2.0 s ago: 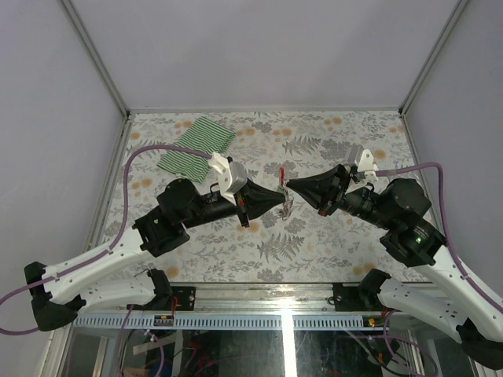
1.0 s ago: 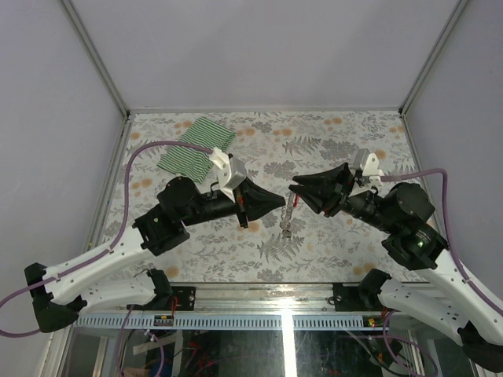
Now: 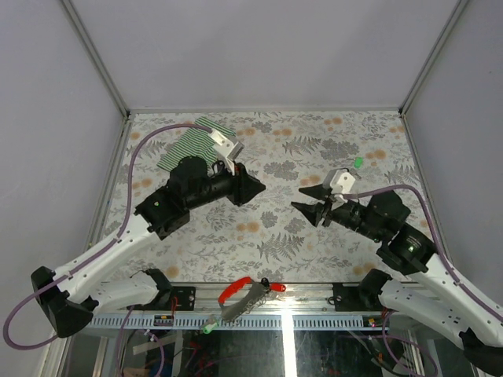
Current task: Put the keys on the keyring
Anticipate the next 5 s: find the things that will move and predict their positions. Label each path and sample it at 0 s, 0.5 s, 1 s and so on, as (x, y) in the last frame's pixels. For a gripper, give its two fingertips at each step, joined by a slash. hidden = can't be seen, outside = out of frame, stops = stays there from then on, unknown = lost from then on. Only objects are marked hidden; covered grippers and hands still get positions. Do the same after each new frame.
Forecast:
red-handled metal keyring with keys: (242, 298) (242, 298) (242, 298) (242, 298) (242, 298) (238, 292) (246, 274) (255, 256) (263, 237) (269, 234) (275, 230)
robot's left gripper: (261, 182)/(265, 185) (236, 178)/(244, 181) (210, 170)/(222, 172) (207, 172)/(219, 174) (206, 171)/(218, 173) (207, 170)/(219, 172) (206, 170)/(219, 172) (209, 171)/(222, 174) (215, 195)/(231, 196) (212, 198)/(231, 198) (211, 205)/(231, 203)
robot's right gripper: (291, 202)/(298, 190) (268, 242)/(275, 224) (249, 287)/(250, 269) (241, 287)/(238, 270) (244, 284)/(241, 272) (244, 276)/(243, 270) (262, 251)/(263, 246) (273, 232)/(278, 223) (270, 231)/(277, 222) (267, 241)/(273, 236) (273, 231)/(284, 225)

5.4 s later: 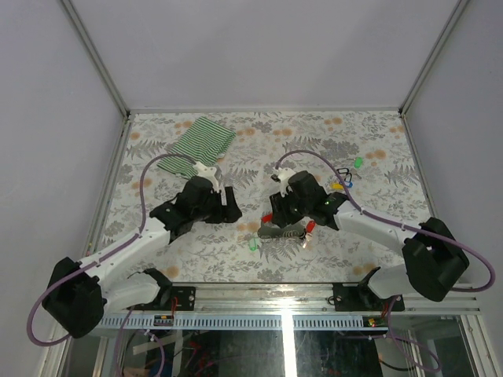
red-handled metal keyring with keys: (281, 227) (282, 227) (283, 226) (284, 226) (284, 226) (284, 226) (278, 229) (270, 232) (269, 233) (272, 236) (277, 235)
robot's left gripper: (223, 213)/(242, 214) (245, 233)/(259, 238) (258, 235)/(269, 240) (263, 237)/(270, 242) (262, 239)/(268, 242) (264, 239)/(265, 240) (263, 235)/(264, 235) (264, 228)/(264, 228) (272, 221)/(272, 221) (275, 224)/(275, 224) (278, 224)/(278, 224)
robot's right gripper: (273, 221)/(283, 215) (280, 220)/(289, 217) (281, 221)/(290, 218) (282, 221)/(291, 219) (282, 222)/(291, 219) (281, 223)/(290, 220) (282, 221)/(291, 218) (286, 211)/(295, 204) (288, 214)/(294, 200) (290, 223)/(291, 208) (288, 225)/(287, 215)

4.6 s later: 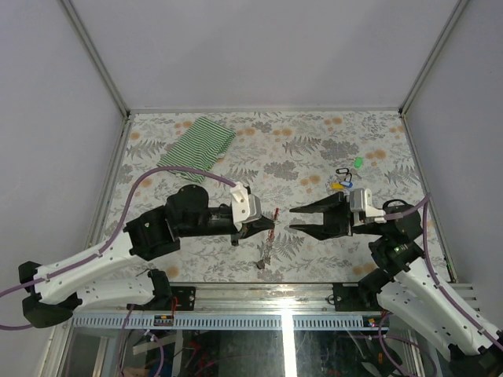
red-handled metal keyring with keys: (270, 237) (279, 234) (276, 234) (279, 234) (281, 230) (280, 224) (282, 211) (287, 198) (286, 195) (283, 198) (283, 197)
robot's left gripper: (276, 225)/(276, 226) (279, 222)/(279, 222) (280, 222)/(280, 222) (282, 221)/(282, 221) (282, 221)/(282, 221) (282, 216)/(283, 222) (270, 191)/(279, 207) (278, 182)/(292, 199) (285, 182)/(298, 196) (285, 183)/(290, 188) (283, 183)/(288, 187)
robot's right gripper: (290, 224)/(290, 210) (287, 226)/(287, 216) (287, 226)/(286, 216) (286, 223)/(285, 214) (284, 221)/(284, 218) (283, 215)/(283, 215) (286, 192)/(286, 192) (292, 183)/(292, 183) stops

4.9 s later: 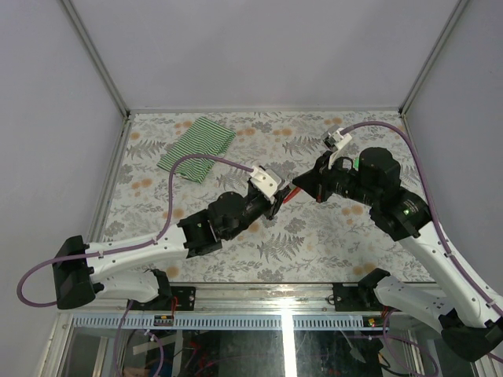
red-handled metal keyring with keys: (283, 197) (282, 198) (281, 196) (291, 208) (291, 218) (292, 228) (294, 232) (296, 235) (293, 237) (293, 231) (290, 227)
robot's left gripper: (284, 182)/(289, 187) (282, 183)/(287, 188) (281, 183)/(286, 188) (289, 191)/(294, 197) (287, 201)/(291, 209) (291, 212)/(293, 221) (297, 218)/(298, 228) (297, 216)/(298, 226) (299, 220)/(299, 225) (296, 222)/(296, 222) (282, 211)/(282, 211)
robot's right gripper: (294, 180)/(294, 180) (295, 180)/(295, 180) (296, 183)/(296, 183) (296, 187)/(296, 187) (299, 203)/(299, 203) (301, 214)/(301, 214) (300, 217)/(300, 217) (300, 222)/(300, 222) (300, 223)/(300, 223) (299, 222)/(299, 215) (299, 209)/(300, 197)

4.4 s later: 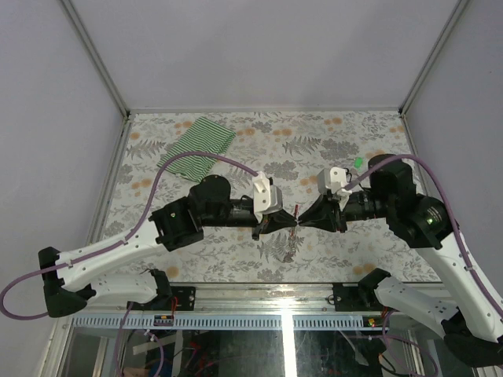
red-handled metal keyring with keys: (293, 232) (290, 228) (287, 223) (284, 219) (286, 219) (289, 219) (293, 218) (292, 222) (283, 235) (285, 234) (279, 231)
robot's left gripper: (298, 222)/(298, 223) (283, 213)/(283, 213) (281, 204)/(281, 204) (286, 206)/(286, 206) (287, 206)/(287, 206) (288, 205)/(289, 208) (285, 202)/(287, 215) (285, 209)/(287, 224) (287, 213)/(289, 225) (289, 218)/(289, 225) (288, 222)/(288, 222)
robot's right gripper: (299, 223)/(299, 219) (301, 211)/(303, 199) (290, 207)/(289, 198) (289, 210)/(289, 201) (288, 210)/(288, 204) (288, 207)/(288, 207) (296, 205)/(296, 205) (298, 211)/(298, 211) (290, 220)/(290, 220) (289, 222)/(289, 222) (288, 220)/(288, 217)

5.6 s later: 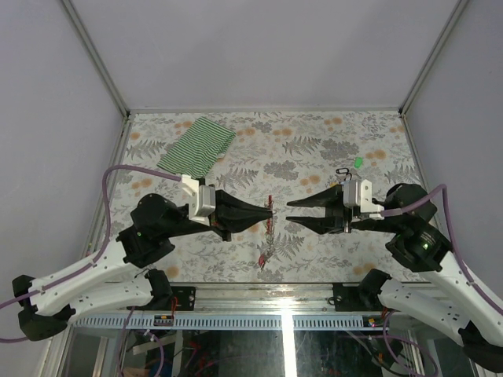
red-handled metal keyring with keys: (270, 228) (274, 226) (275, 228) (277, 227) (277, 229) (278, 229) (278, 229) (278, 229) (280, 225) (275, 218) (267, 211)
robot's left gripper: (274, 213)/(274, 214) (276, 214)/(277, 214) (279, 215)/(279, 215) (279, 213)/(279, 215) (279, 209)/(280, 220) (281, 214)/(281, 219) (281, 217)/(281, 217) (282, 217)/(283, 217) (283, 212)/(283, 212) (279, 202)/(279, 202) (267, 195)/(267, 195)
robot's right gripper: (285, 216)/(286, 203) (282, 217)/(281, 208) (278, 217)/(277, 211) (279, 213)/(279, 213) (283, 215)/(283, 215) (284, 213)/(284, 213) (283, 214)/(283, 214) (283, 215)/(283, 215) (287, 211)/(288, 201) (295, 174)/(306, 159) (311, 150)/(326, 148)

